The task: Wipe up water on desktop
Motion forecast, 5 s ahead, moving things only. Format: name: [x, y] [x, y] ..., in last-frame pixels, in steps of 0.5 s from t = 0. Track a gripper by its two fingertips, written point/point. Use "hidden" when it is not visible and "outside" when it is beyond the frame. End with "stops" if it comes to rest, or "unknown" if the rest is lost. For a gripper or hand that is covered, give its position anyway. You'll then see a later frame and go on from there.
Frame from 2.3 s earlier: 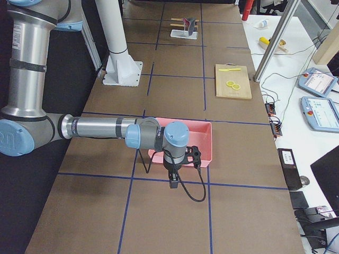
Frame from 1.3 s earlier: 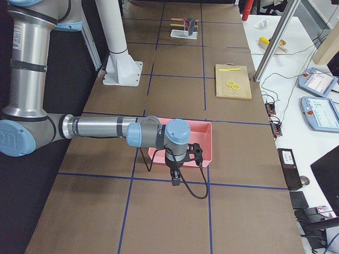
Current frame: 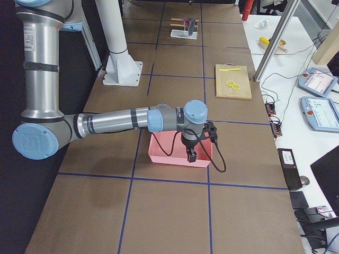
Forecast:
gray and pink cloth: [190, 25] [190, 25] [190, 25] [190, 25] [190, 25] [190, 25] [192, 23] [196, 22] [190, 27] [183, 31] [177, 36]
robot's left gripper: [192, 3]/[190, 6] [191, 10]/[190, 14] [189, 15]/[188, 19] [188, 17]/[188, 20] [188, 19]/[188, 20] [188, 19]/[188, 19] [189, 15]/[189, 15] [194, 15]/[195, 16] [191, 23]/[192, 23] [184, 28]/[185, 28] [179, 31]/[179, 31]
robot's right gripper: [185, 142]/[189, 159] [185, 142]/[189, 159] [185, 142]/[189, 159] [185, 143]/[188, 160] [184, 143]/[188, 160] [185, 142]/[189, 159] [188, 135]/[195, 151] [191, 119]/[202, 130] [194, 97]/[207, 106] [190, 72]/[203, 78] [183, 58]/[196, 64]

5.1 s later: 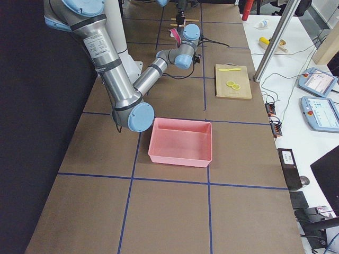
gray and pink cloth: [176, 36] hidden hidden hidden hidden hidden hidden [185, 67] [188, 76] [187, 82] [187, 89]
robot's left gripper: [178, 32]/[178, 32] [178, 34]/[179, 34] [177, 34]/[177, 34] [175, 34]/[176, 34] [175, 34]/[176, 34] [176, 34]/[176, 34] [175, 33]/[177, 33] [180, 31]/[181, 32] [191, 21]/[189, 25] [194, 0]/[191, 6] outside
robot's right gripper: [182, 57]/[195, 63] [175, 50]/[186, 55] [172, 48]/[184, 53] [174, 49]/[182, 52] [177, 50]/[178, 50] [177, 50]/[178, 50] [180, 51]/[180, 51] [185, 60]/[185, 60] [188, 69]/[189, 69] [189, 75]/[189, 75] [183, 82]/[183, 83]

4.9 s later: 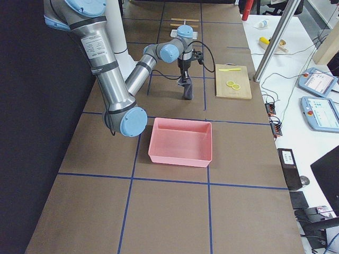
gray and pink cloth: [187, 88] [184, 93] [181, 99] [180, 95] [180, 87] [180, 79] [179, 87] [179, 96] [183, 79] [187, 73] [193, 79]
robot's right gripper: [184, 82]/[184, 82] [176, 88]/[176, 88] [172, 101]/[172, 101] [173, 87]/[173, 87] [173, 66]/[173, 66] [172, 75]/[172, 75] [170, 100]/[170, 100] [174, 99]/[174, 99] [178, 72]/[178, 72] [180, 65]/[180, 65] [189, 70]/[189, 70]

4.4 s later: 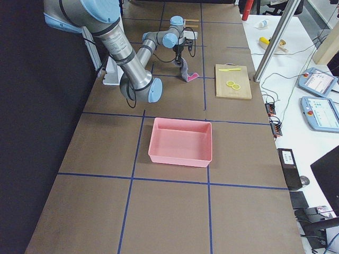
gray and pink cloth: [185, 71] [192, 78] [198, 85] [195, 101] [189, 120] [187, 130] [187, 137] stops
robot's right gripper: [179, 64]/[179, 64] [187, 69]/[187, 69] [194, 76]/[194, 76] [192, 100]/[192, 100] [185, 115]/[185, 115] [183, 119]/[183, 120] [177, 122]/[180, 136] [168, 144]/[171, 162] [164, 156]/[165, 174] stops

